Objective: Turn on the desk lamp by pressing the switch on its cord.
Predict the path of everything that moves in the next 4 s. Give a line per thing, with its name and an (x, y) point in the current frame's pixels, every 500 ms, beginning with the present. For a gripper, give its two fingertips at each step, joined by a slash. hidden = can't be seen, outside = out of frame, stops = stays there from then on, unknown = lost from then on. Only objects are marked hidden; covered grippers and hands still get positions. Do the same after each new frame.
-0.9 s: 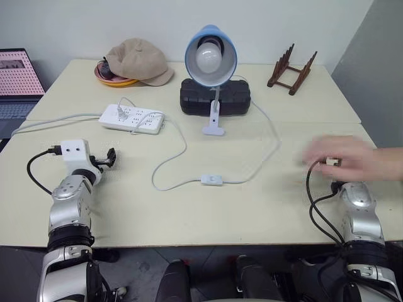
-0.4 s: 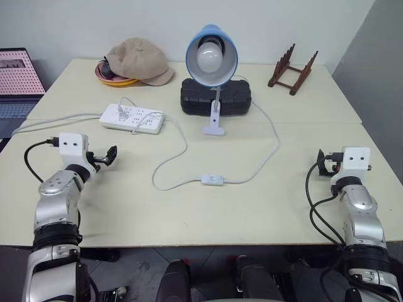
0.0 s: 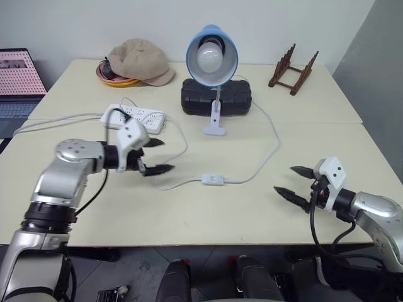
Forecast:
white inline cord switch: (212, 180) (212, 180) (215, 177) (218, 175) (234, 154) (238, 150) (239, 150) stops
left gripper: (175, 167)/(165, 143) (201, 186)/(200, 160) (207, 183)/(205, 164) (212, 179)/(210, 168) (233, 162)/(226, 152) (238, 159)/(230, 148) stops
right gripper: (273, 187)/(290, 167) (260, 199)/(276, 179) (259, 197)/(275, 178) (258, 194)/(275, 177) (243, 149)/(249, 157) (237, 140)/(242, 152) (235, 144)/(240, 154) (235, 147)/(239, 152) (236, 148)/(239, 152)

